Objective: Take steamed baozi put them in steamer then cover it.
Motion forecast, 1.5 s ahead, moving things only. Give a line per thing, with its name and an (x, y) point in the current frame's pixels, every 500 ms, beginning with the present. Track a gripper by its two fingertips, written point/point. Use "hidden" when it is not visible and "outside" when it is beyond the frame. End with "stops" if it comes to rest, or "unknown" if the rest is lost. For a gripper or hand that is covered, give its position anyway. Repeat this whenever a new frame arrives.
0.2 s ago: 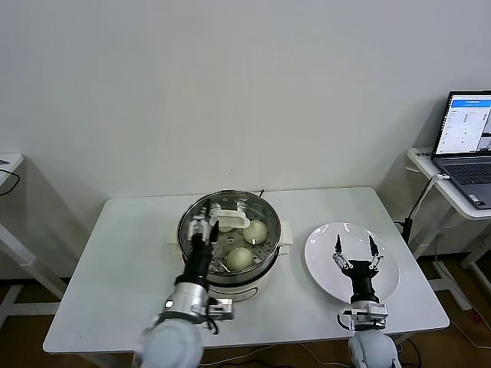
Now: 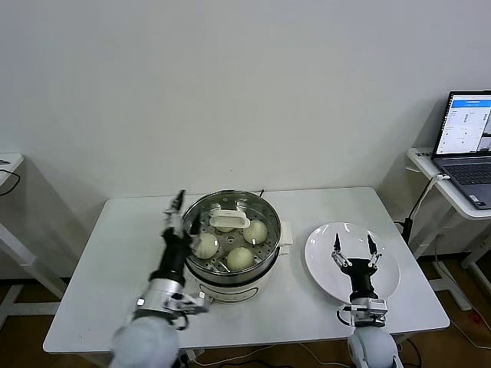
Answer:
robot's left gripper: (186, 191)/(202, 214) (125, 200)/(158, 214) (112, 220)/(146, 229) (109, 232)/(143, 239)
robot's right gripper: (371, 236)/(339, 235) (360, 237)/(330, 236) (357, 242)/(328, 240) (353, 246)/(324, 245)

